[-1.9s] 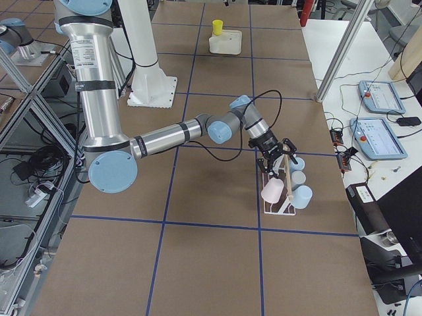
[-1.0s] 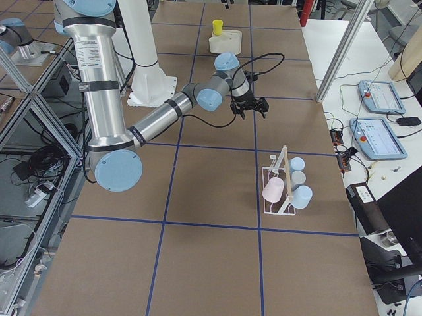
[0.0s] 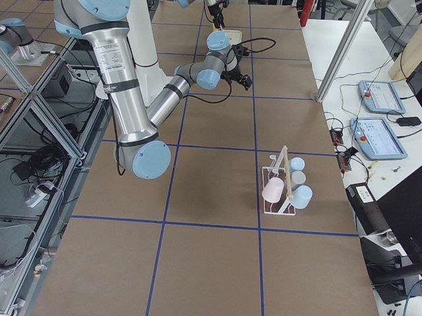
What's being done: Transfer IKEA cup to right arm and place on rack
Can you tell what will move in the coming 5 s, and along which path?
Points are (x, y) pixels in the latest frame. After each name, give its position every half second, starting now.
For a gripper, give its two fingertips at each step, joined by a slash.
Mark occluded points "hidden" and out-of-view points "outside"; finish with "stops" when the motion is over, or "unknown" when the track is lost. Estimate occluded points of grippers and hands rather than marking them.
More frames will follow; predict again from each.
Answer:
white cup: hidden hidden hidden hidden (220, 38) (220, 39) (219, 41) (217, 44) (216, 47) stops
robot's left gripper: (222, 32)/(220, 38) (219, 39)/(217, 43) (218, 41)/(218, 42) (220, 37)/(220, 37) (221, 33)/(221, 33) (222, 34)/(222, 34) (221, 40)/(221, 40) (220, 44)/(220, 43) (217, 47)/(216, 47) stops
robot's right gripper: (231, 84)/(247, 89) (231, 84)/(247, 89) (231, 84)/(246, 89) (229, 83)/(245, 88) (225, 78)/(240, 82) (220, 77)/(235, 80) (212, 66)/(227, 69) (207, 60)/(222, 62) (206, 58)/(221, 61) stops

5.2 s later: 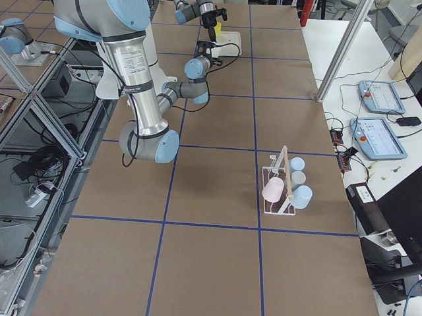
white cup: (215, 51) (220, 54) (225, 57) (236, 67) (250, 78) (260, 98) (269, 121) (275, 140) (279, 153) (278, 161) (275, 165)
robot's left gripper: (215, 49)/(215, 49) (216, 48)/(215, 44) (223, 44)/(220, 42) (231, 28)/(225, 32) (238, 10)/(230, 16) (238, 6)/(230, 12) stops
robot's right gripper: (207, 56)/(219, 59) (208, 56)/(219, 58) (217, 64)/(228, 66) (235, 75)/(246, 76) (247, 82)/(259, 79) (263, 108)/(276, 99) (271, 133)/(284, 122) (278, 156)/(290, 145) (279, 166)/(291, 155) (276, 171)/(288, 160) (273, 174)/(285, 165)

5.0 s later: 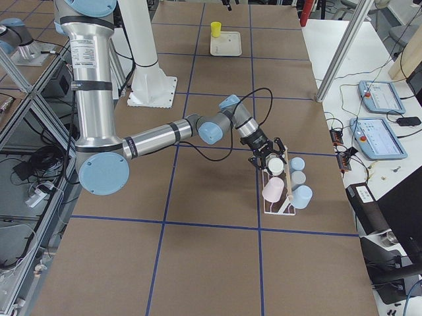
white cup: (275, 165) (274, 168) (273, 171) stops
robot's left gripper: (238, 6)/(231, 12) (238, 6)/(231, 12) (238, 7)/(231, 12) (238, 7)/(231, 13) (238, 11)/(231, 16) (234, 12)/(227, 18) (228, 15)/(222, 20) (225, 17)/(220, 21) (224, 22)/(219, 25) (223, 25)/(219, 28) (221, 26)/(221, 26)
robot's right gripper: (273, 175)/(285, 165) (272, 179)/(284, 169) (270, 179)/(283, 169) (271, 173)/(287, 159) (266, 148)/(283, 136) (253, 124)/(270, 122) (240, 104)/(255, 109) (235, 97)/(250, 103) stops

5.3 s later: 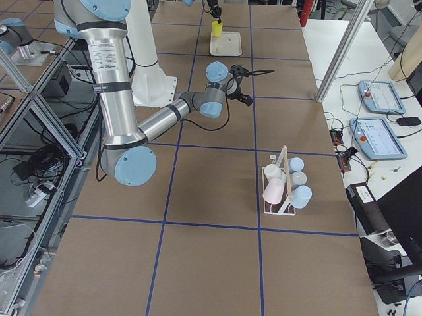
yellow cup: (217, 28) (218, 24) (218, 20) (219, 18) (219, 27) (220, 37) (220, 45) (218, 46) stops
robot's left gripper: (220, 25)/(220, 25) (220, 20)/(220, 20) (222, 15)/(221, 14) (223, 19)/(223, 19) (224, 27)/(224, 27) (224, 37)/(224, 37) (221, 43)/(221, 42) stops
robot's right gripper: (234, 98)/(249, 104) (231, 96)/(246, 102) (222, 86)/(237, 91) (214, 71)/(228, 75) (209, 63)/(223, 66) (208, 61)/(223, 65) (208, 59)/(222, 62) (208, 56)/(222, 60) (208, 55)/(222, 59) stops

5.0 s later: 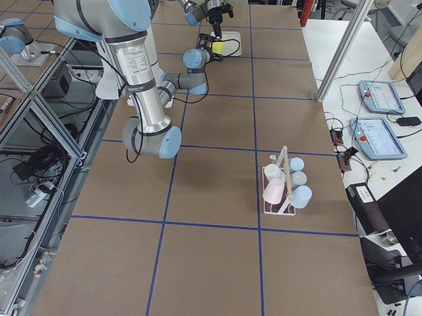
yellow cup: (218, 47) (219, 49) (220, 50) (230, 67) (244, 91) (258, 115) (263, 128) (268, 139) (270, 146) (271, 149) (273, 152)
robot's left gripper: (219, 44)/(219, 44) (219, 44)/(218, 42) (224, 42)/(220, 36) (230, 30)/(226, 29) (235, 7)/(228, 12) (235, 1)/(228, 6) stops
robot's right gripper: (208, 52)/(221, 56) (209, 53)/(219, 56) (212, 56)/(222, 60) (228, 70)/(238, 73) (245, 92)/(257, 90) (254, 121)/(268, 117) (258, 145)/(272, 139) (263, 148)/(277, 142) (268, 152)/(282, 146) (269, 156)/(283, 150) (269, 158)/(283, 153)

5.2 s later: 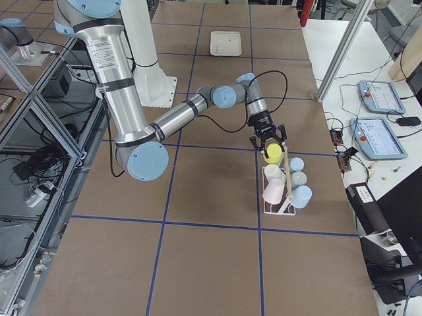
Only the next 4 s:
yellow cup: (273, 153) (271, 155) (269, 157) (268, 161) stops
robot's left gripper: (235, 1)/(228, 5) (235, 1)/(228, 5) (235, 1)/(228, 5) (235, 1)/(228, 5) (235, 1)/(228, 5) (235, 1)/(228, 5) outside/(229, 2) outside outside
robot's right gripper: (269, 159)/(282, 153) (267, 160)/(281, 155) (265, 161)/(279, 155) (261, 160)/(280, 153) (268, 154)/(287, 144) (275, 158)/(298, 152) (259, 184)/(280, 194) (226, 203)/(231, 226) (218, 213)/(220, 237)

